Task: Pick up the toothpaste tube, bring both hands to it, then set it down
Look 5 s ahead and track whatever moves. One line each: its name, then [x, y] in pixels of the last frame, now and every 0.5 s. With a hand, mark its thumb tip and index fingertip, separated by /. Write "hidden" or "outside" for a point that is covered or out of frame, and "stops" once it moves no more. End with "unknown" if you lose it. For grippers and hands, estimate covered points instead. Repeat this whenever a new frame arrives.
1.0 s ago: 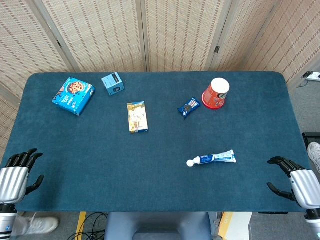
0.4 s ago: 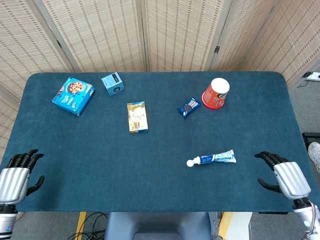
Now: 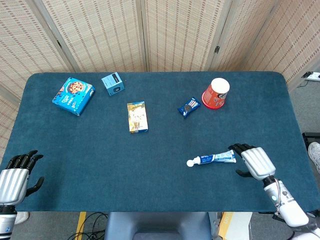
blue and white toothpaste tube: [214, 158] [214, 158] [214, 158] [210, 158] [191, 158] [154, 159] [137, 160] [133, 164] [133, 164] [131, 167] [128, 169]
left robot hand: [43, 178]/[42, 155] [41, 179]/[41, 157] [36, 179]/[35, 157] [38, 178]/[37, 155] [46, 169]/[46, 144] [75, 162]/[74, 130] [103, 164]/[109, 132] [109, 164]/[117, 130] [111, 163]/[119, 130] [114, 159]/[121, 127] [101, 151]/[110, 116]
right robot hand: [237, 170]/[229, 148] [223, 166]/[214, 145] [214, 164]/[206, 149] [209, 163]/[204, 152] [194, 163]/[190, 152] [157, 164]/[154, 151] [139, 165]/[138, 154] [136, 169]/[133, 157] [134, 170]/[131, 157] [131, 172]/[129, 159] [129, 173]/[125, 160]

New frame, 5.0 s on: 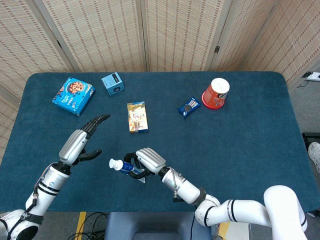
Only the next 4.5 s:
blue and white toothpaste tube: [128, 169] [118, 168] [116, 167] [115, 167] [115, 167] [124, 167] [150, 161] [167, 161] [169, 164] [169, 164]
left robot hand: [101, 151]/[110, 116] [111, 158]/[120, 123] [119, 164]/[127, 129] [123, 167]/[130, 133] [125, 168]/[132, 137] [116, 163]/[122, 132] [99, 156]/[102, 126] [94, 156]/[93, 126] [86, 158]/[80, 123] [58, 158]/[52, 121]
right robot hand: [129, 173]/[125, 160] [118, 173]/[115, 159] [114, 172]/[111, 157] [114, 173]/[110, 158] [114, 174]/[110, 159] [124, 173]/[119, 159] [152, 166]/[144, 154] [168, 165]/[157, 150] [185, 158]/[170, 132] [223, 156]/[214, 131]

